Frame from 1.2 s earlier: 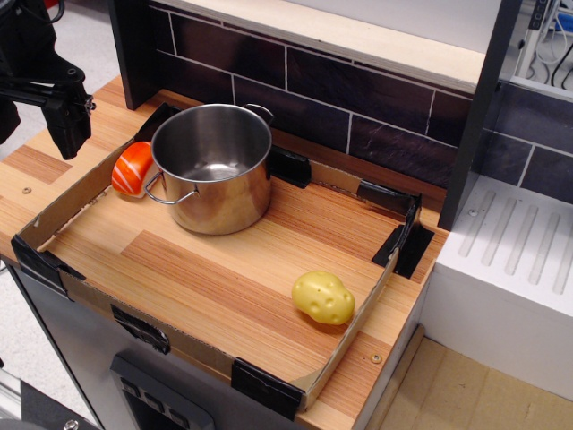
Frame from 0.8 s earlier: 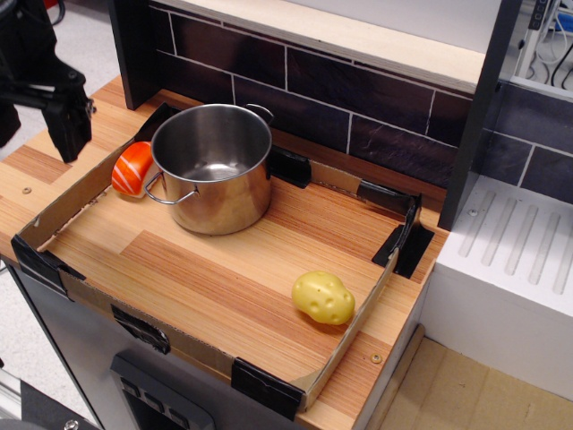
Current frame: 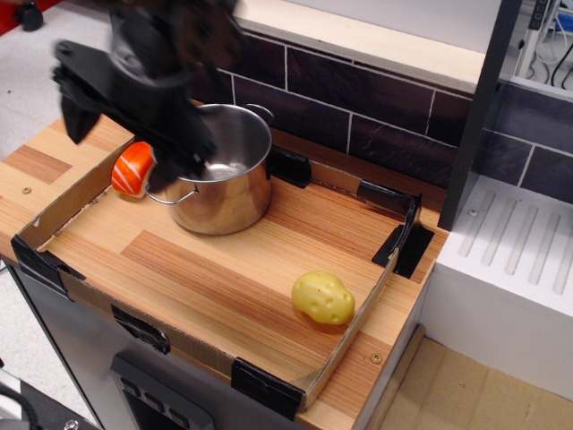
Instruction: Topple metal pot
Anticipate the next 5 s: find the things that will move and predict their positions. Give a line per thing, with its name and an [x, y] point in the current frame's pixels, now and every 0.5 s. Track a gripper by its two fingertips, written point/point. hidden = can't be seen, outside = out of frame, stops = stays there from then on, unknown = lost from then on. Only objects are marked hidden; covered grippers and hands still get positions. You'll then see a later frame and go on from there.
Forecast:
metal pot: [213, 168] [213, 168] [213, 168] [213, 168] [213, 168] [214, 165] [222, 158] [239, 163] [249, 184] [248, 206] [248, 203]
black robot gripper: [75, 142]/[152, 191] [110, 174]/[175, 229] [126, 198]/[180, 250] [132, 200]/[178, 247] [132, 186]/[172, 228] [141, 199]/[160, 219] [157, 203]/[167, 213] [171, 215]/[181, 223] [165, 239]/[175, 246] [144, 250]/[155, 258] [137, 227]/[157, 242]

